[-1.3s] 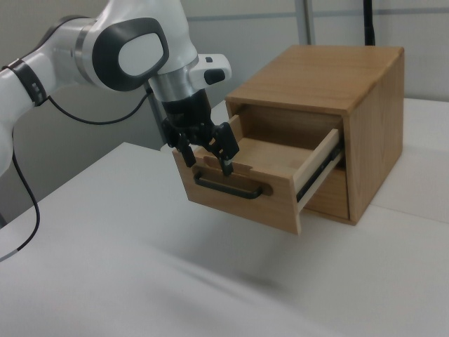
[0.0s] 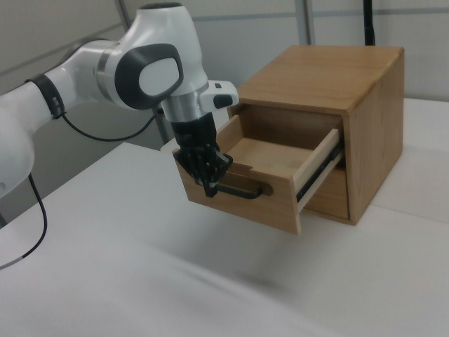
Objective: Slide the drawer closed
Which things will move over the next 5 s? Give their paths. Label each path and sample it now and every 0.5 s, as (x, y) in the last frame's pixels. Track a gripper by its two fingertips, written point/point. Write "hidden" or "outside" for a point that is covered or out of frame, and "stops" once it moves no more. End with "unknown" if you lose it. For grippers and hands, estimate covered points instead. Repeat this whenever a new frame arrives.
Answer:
wooden drawer with black handle: (262, 166) (262, 166) (278, 150) (292, 137) (300, 129) (307, 121) stops
gripper: (214, 195)/(214, 194) (216, 207)/(216, 207) (237, 184)/(237, 183) (272, 159)/(272, 159) (290, 145)/(290, 145) (288, 146)/(288, 146) (253, 159)/(252, 159) (212, 171)/(208, 170) (215, 176)/(193, 172) (220, 174)/(187, 168) (220, 175)/(188, 168)

